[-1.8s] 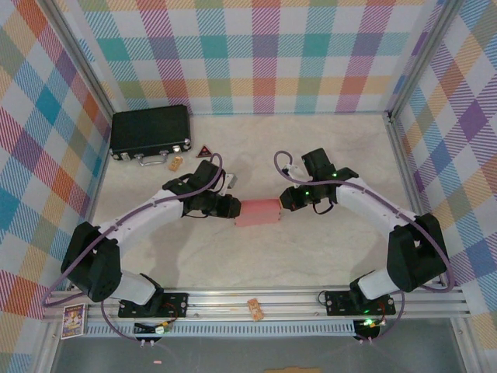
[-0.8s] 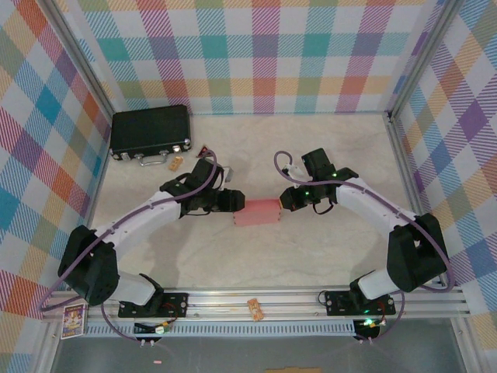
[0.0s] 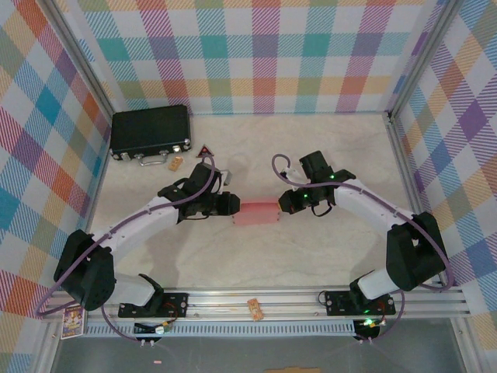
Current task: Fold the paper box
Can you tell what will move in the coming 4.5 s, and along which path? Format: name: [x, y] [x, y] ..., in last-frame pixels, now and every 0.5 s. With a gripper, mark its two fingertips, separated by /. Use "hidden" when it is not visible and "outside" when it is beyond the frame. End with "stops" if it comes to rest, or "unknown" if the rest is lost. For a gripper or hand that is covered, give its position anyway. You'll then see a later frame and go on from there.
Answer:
robot's left gripper: [231, 206]/[237, 206] [222, 212]/[234, 213] [220, 200]/[235, 200] [224, 200]/[237, 199] [227, 204]/[236, 203] [229, 208]/[235, 207] [226, 208]/[234, 207] [172, 187]/[198, 187] [150, 195]/[177, 192] [162, 190]/[187, 189]
robot's right gripper: [280, 207]/[280, 207] [281, 212]/[287, 210] [280, 209]/[288, 207] [277, 203]/[287, 200] [277, 202]/[286, 201] [277, 206]/[286, 205] [277, 206]/[285, 205] [324, 188]/[339, 189] [341, 189]/[357, 192] [335, 181]/[352, 183]

